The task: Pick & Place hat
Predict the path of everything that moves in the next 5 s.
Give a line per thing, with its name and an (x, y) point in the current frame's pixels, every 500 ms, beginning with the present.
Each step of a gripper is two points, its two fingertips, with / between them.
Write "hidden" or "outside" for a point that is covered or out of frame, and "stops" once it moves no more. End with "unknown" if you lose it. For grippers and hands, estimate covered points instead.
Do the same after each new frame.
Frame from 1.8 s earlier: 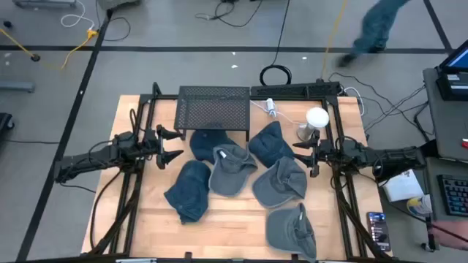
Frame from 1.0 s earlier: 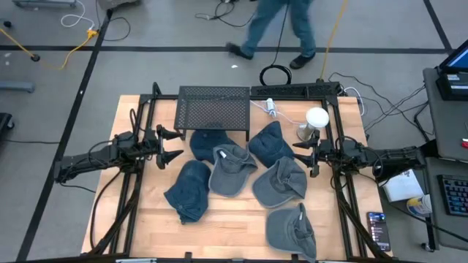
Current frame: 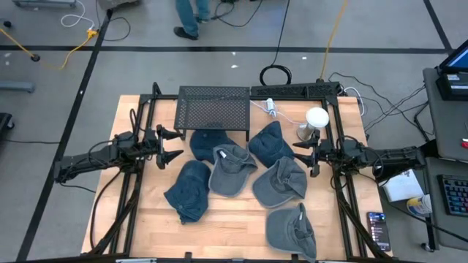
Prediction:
robot's right gripper: (291, 157)/(291, 148) (296, 140)/(299, 132) (284, 143)/(288, 135) (287, 165)/(290, 157) (295, 170)/(298, 162) (302, 182)/(303, 172) (301, 201)/(299, 190) (293, 208)/(292, 197) (290, 209)/(290, 199) (292, 211)/(292, 202) (291, 215)/(291, 206)

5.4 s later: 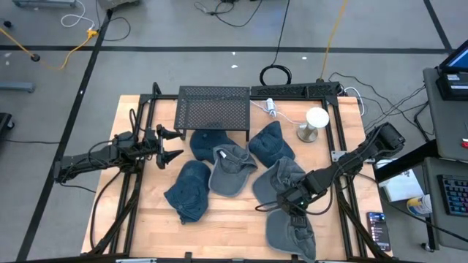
gray baseball cap: (292, 231) (289, 232) (275, 217) (264, 194) (260, 171) (252, 149) (235, 128) (218, 108) (210, 97) (210, 93) (210, 90)
robot's left gripper: (183, 135)/(183, 151) (183, 135)/(183, 151) (183, 135)/(183, 151) (183, 135)/(183, 151) (183, 135)/(183, 151) (183, 135)/(183, 151) (182, 135)/(183, 151) (181, 132)/(181, 145) (173, 123)/(170, 139) (175, 99)/(176, 121) (199, 93)/(201, 115)
robot's right gripper: (293, 216)/(293, 213) (293, 216)/(293, 215) (285, 206)/(285, 206) (281, 168)/(281, 168) (277, 158)/(277, 157) (274, 143)/(274, 143) (262, 127)/(262, 126) (241, 110)/(241, 109) (234, 92)/(235, 92) stops

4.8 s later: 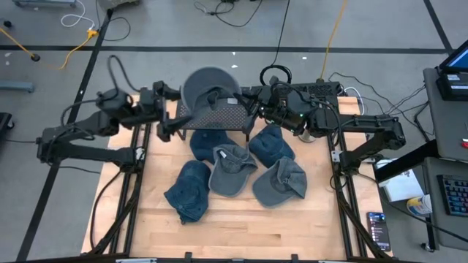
gray baseball cap: (210, 91) (210, 90) (209, 90) (205, 94) (199, 89) (195, 86) (197, 91) (205, 97) (207, 98) (210, 85) (211, 84)
robot's left gripper: (193, 93)/(194, 116) (199, 94)/(201, 111) (197, 96)/(198, 101) (191, 91)/(191, 92) (187, 85)/(187, 86) (188, 86)/(188, 86) (201, 92)/(201, 93) (207, 100)/(207, 101) (207, 102)/(208, 104) (204, 104)/(208, 112) (179, 90)/(196, 107)
robot's right gripper: (235, 93)/(235, 93) (235, 93)/(235, 93) (235, 97)/(236, 95) (242, 107)/(246, 100) (246, 116)/(248, 113) (237, 109)/(238, 113) (238, 104)/(234, 111) (240, 100)/(237, 107) (239, 103)/(239, 103) (242, 96)/(242, 96) (241, 95)/(241, 95)

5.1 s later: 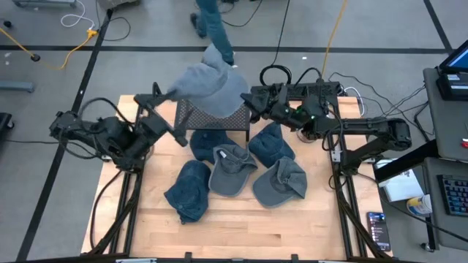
gray baseball cap: (211, 84) (222, 93) (232, 97) (236, 82) (234, 89) (230, 102) stops
robot's left gripper: (176, 90)/(193, 108) (162, 94)/(173, 111) (159, 98)/(169, 115) stops
robot's right gripper: (242, 95)/(242, 95) (252, 102)/(252, 102) (261, 92)/(261, 92) (261, 77)/(261, 77) (251, 87)/(251, 87) (250, 93)/(250, 94) (250, 97)/(251, 98) (250, 97)/(252, 102) (252, 97)/(254, 101) (263, 94)/(265, 97) (272, 102)/(275, 103)

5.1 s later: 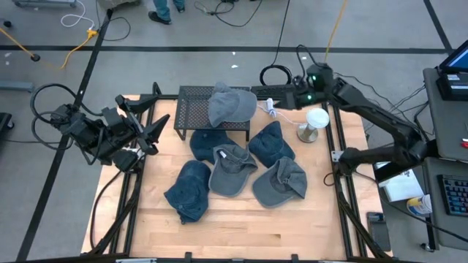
gray baseball cap: (280, 183) (280, 183) (280, 183) (280, 183) (280, 183) (280, 183) (281, 183) (279, 184) (261, 145) (258, 98) (251, 101)
robot's left gripper: (159, 97)/(169, 115) (159, 97)/(169, 115) (160, 98)/(170, 116) (162, 100)/(172, 117) (164, 102)/(174, 120) (165, 103)/(175, 121) (165, 103)/(175, 121) (165, 103)/(175, 121) (165, 102)/(175, 120) (166, 99)/(176, 115) (179, 99)/(191, 116)
robot's right gripper: (273, 107)/(276, 107) (271, 139)/(273, 136) (269, 158)/(268, 152) (270, 169)/(268, 161) (269, 181)/(264, 170) (267, 182)/(263, 172) (266, 178)/(265, 175) (268, 170)/(267, 170) (273, 126)/(273, 125) (277, 89)/(277, 89) (268, 87)/(268, 87)

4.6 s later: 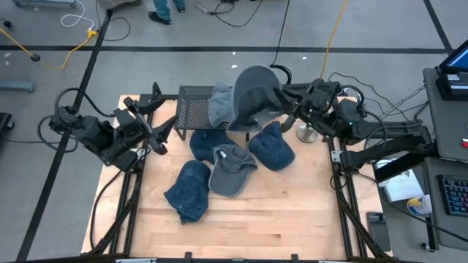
gray baseball cap: (257, 97) (249, 102) (247, 103) (244, 105) (240, 107) (238, 110) (229, 109) (214, 102) (207, 92) (214, 92) (218, 97)
robot's left gripper: (168, 99)/(179, 116) (182, 99)/(194, 116) (203, 100)/(213, 118) (214, 99)/(225, 115) (217, 102)/(220, 107) (218, 105)/(219, 105) (209, 97)/(209, 98) (204, 96)/(204, 97) (209, 100)/(209, 100) (222, 111)/(222, 111) (226, 116)/(226, 116)
robot's right gripper: (274, 87)/(275, 87) (267, 87)/(267, 87) (266, 88)/(266, 87) (258, 92)/(258, 92) (257, 94)/(257, 93) (254, 97)/(256, 95) (270, 96)/(274, 89) (273, 103)/(269, 106) (259, 110)/(256, 120) (257, 101)/(254, 111) (255, 102)/(253, 111)

